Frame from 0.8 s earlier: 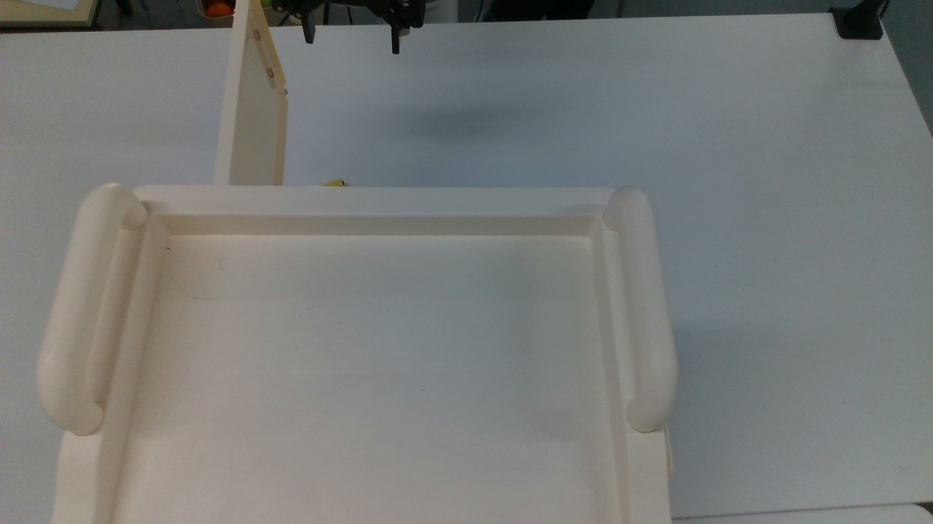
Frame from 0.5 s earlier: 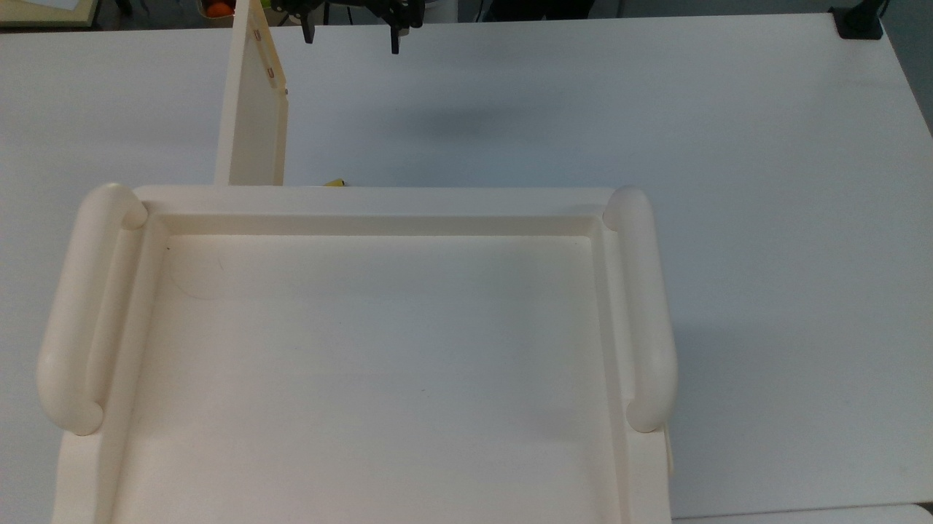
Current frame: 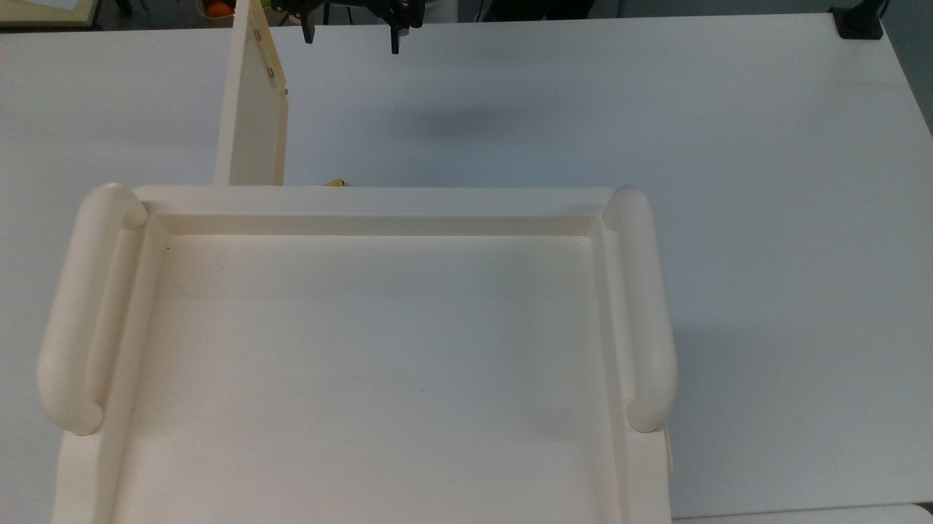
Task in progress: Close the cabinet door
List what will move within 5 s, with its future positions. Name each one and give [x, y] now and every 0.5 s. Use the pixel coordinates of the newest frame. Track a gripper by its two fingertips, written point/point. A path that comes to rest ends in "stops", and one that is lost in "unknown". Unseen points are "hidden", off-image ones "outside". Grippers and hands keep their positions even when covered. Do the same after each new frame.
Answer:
cream cabinet door: [254, 137] [254, 137] [254, 137] [254, 137] [254, 137] [258, 137] [292, 144] [358, 169] [388, 195] hidden hidden
gripper: [317, 45]/[395, 51] [333, 53]/[382, 56] [357, 57]/[358, 57] [346, 25]/[346, 25] outside [197, 35]/[198, 36] [270, 64]/[271, 64] [368, 102]/[369, 102] [393, 201]/[394, 201] [393, 241]/[394, 241] [405, 227]/[405, 227]

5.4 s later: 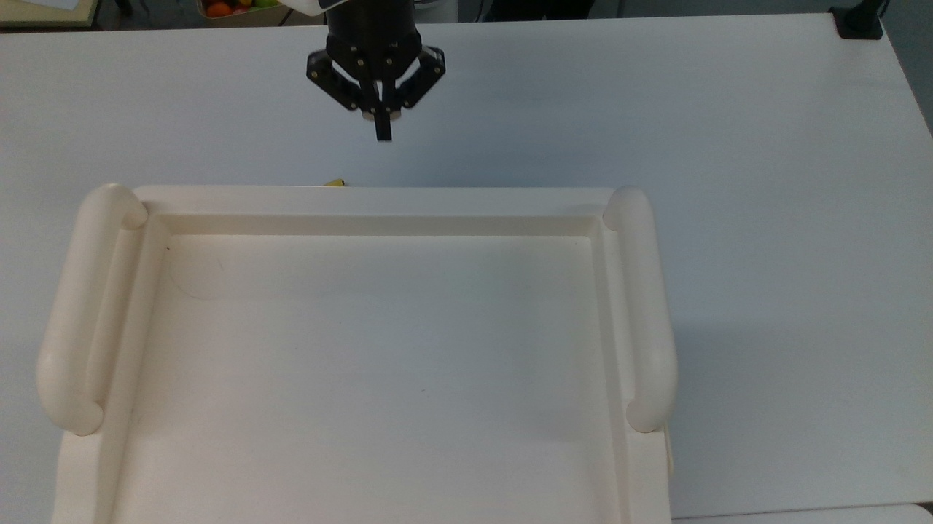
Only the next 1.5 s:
gripper: [386, 135]/[387, 135] [378, 64]/[379, 64] [345, 52]/[400, 53] [324, 39]/[403, 41]

